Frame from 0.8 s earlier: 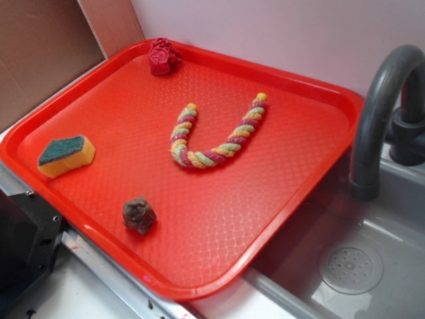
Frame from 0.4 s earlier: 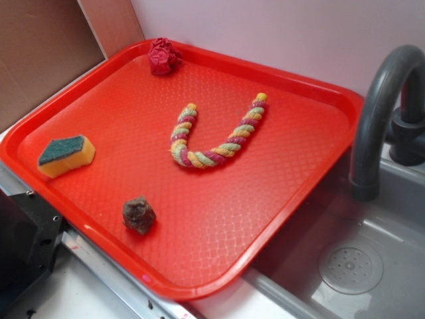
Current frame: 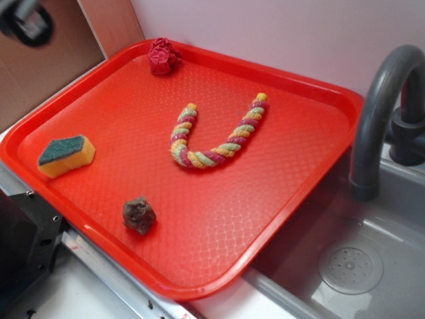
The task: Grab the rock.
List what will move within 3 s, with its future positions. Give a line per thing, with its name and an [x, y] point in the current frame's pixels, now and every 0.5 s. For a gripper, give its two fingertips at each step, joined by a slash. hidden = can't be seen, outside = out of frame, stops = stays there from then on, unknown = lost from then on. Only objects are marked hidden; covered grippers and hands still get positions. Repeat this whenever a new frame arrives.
brown rock: [139, 215] [139, 215] [139, 215] [139, 215] [139, 218] [139, 222] [130, 218]
robot's right gripper: [11, 28]/[42, 42] [78, 70]/[119, 95] [101, 121]/[142, 142] [123, 162]/[156, 185] [139, 201]/[170, 231] [142, 224]/[171, 257] [141, 234]/[162, 256]

